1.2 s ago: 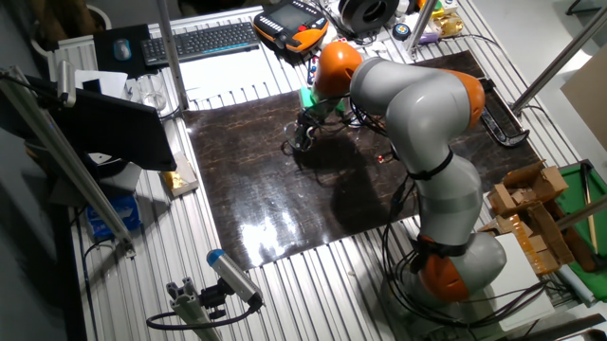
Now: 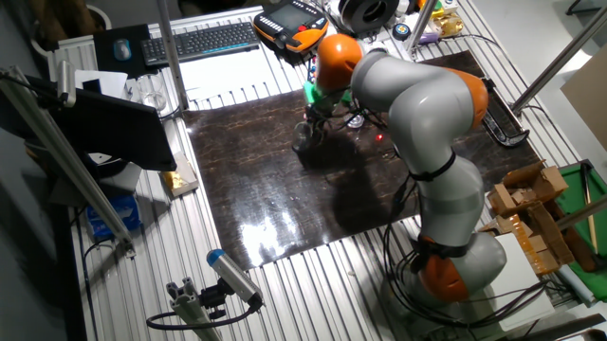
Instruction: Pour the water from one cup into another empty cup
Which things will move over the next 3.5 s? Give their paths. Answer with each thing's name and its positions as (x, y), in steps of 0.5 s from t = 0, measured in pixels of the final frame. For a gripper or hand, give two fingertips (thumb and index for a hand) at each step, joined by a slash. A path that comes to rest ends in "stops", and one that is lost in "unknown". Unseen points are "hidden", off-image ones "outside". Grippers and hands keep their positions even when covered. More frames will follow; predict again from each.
human hand: outside outside outside outside outside outside (191, 22)/(199, 26) (217, 28)/(228, 30)
gripper: (305, 123)/(311, 143) (315, 115)/(323, 135) (322, 115)/(329, 127) (330, 114)/(332, 117) (339, 111)/(339, 111) stops

